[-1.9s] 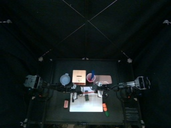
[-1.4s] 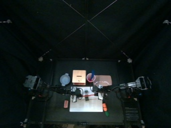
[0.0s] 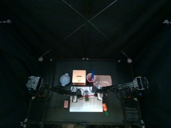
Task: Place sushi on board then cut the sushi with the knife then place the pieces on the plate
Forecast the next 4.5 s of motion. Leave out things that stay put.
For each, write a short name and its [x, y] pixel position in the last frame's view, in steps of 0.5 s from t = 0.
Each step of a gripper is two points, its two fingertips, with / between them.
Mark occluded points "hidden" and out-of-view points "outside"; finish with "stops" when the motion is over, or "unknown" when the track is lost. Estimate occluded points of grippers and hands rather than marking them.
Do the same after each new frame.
red plastic knife: [89, 96] [88, 96] [88, 97] [88, 97] [88, 98] [89, 99] [89, 99] [89, 99] [89, 101] [89, 102]
dark toy sushi piece: [87, 99] [87, 100] [87, 101] [87, 101] [87, 101] [87, 101] [87, 101] [87, 101] [87, 102] [87, 103]
robot's left gripper: [82, 97]/[82, 99] [82, 97]/[82, 99] [82, 98]/[82, 100] [82, 98]/[82, 100] [82, 99]/[81, 101] [82, 100]/[82, 103] [82, 100]/[82, 103] [82, 101]/[82, 103] [82, 102]/[82, 104] [82, 103]/[82, 105]
robot's right gripper: [94, 95]/[94, 94] [94, 96]/[94, 95] [94, 97]/[94, 97] [93, 96]/[93, 96] [93, 97]/[93, 96] [94, 98]/[94, 97] [94, 98]/[94, 97] [94, 98]/[94, 98] [94, 101]/[94, 100] [94, 102]/[94, 101]

